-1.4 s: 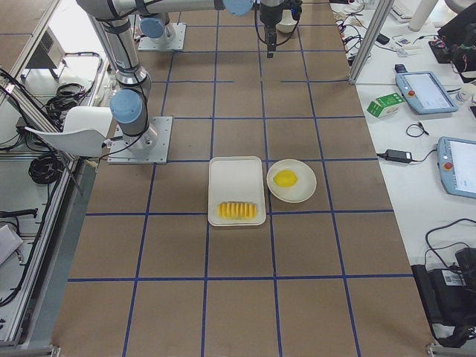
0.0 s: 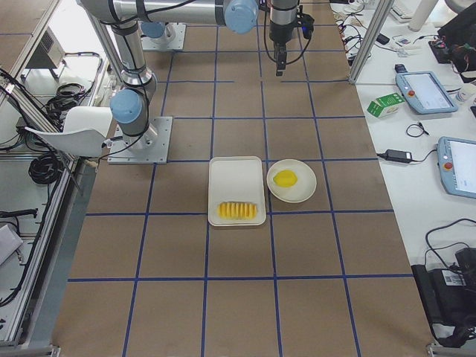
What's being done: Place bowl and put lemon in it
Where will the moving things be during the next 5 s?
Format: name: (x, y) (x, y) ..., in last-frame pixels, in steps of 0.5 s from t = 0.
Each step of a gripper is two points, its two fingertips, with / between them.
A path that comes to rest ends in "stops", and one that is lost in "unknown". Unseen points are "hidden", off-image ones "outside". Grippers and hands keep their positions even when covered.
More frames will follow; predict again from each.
yellow lemon: (285, 178) (285, 178) (285, 178) (285, 178) (285, 175) (284, 166) (284, 157) (282, 138) (280, 113) (278, 88) (275, 72)
white bowl: (287, 21) (287, 21) (287, 21) (287, 21) (287, 22) (288, 26) (288, 31) (284, 40) (277, 54) (269, 67) (266, 73)
right gripper (near arm): (279, 76)/(279, 70) (292, 134)/(293, 128) (292, 158)/(292, 150) (291, 178)/(290, 168) (290, 185)/(288, 175) (289, 175)/(287, 165) (287, 165)/(286, 155) (285, 145)/(284, 136) (282, 120)/(281, 111) (279, 96)/(279, 87) (276, 79)/(276, 71)

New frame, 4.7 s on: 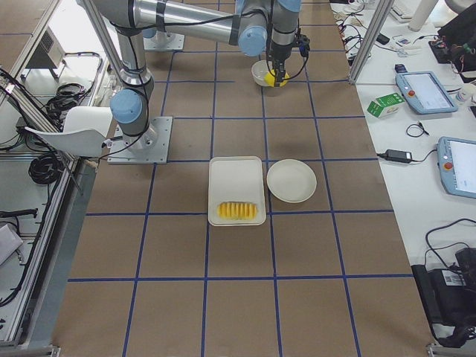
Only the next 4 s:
yellow lemon: (277, 78) (274, 67) (272, 62) (269, 67) (267, 73) stops
right gripper (near arm): (277, 86)/(277, 77) (274, 75)/(274, 66) (272, 69)/(272, 61) (270, 74)/(269, 66) (268, 78)/(267, 71) (266, 71)/(266, 64) (263, 64)/(264, 57) (256, 61)/(257, 55) (251, 60)/(251, 54)

